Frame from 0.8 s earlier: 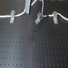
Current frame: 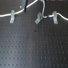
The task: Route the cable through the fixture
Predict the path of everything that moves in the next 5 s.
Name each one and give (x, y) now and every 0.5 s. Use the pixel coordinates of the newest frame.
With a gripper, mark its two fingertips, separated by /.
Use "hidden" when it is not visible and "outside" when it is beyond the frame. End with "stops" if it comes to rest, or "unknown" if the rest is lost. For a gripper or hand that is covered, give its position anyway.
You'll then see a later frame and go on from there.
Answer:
white cable with colored bands: (36, 11) (36, 12) (36, 12) (36, 13) (36, 14) (36, 14) (35, 14) (35, 14) stops
robot gripper: (42, 1)/(42, 0) (42, 2)/(42, 1) (42, 4)/(42, 2) (41, 5)/(40, 3) (39, 6)/(39, 4) (38, 8)/(38, 6) (37, 10)/(37, 7) (36, 10)/(36, 8) (36, 11)/(35, 8) (36, 12)/(36, 9) (36, 13)/(35, 10)

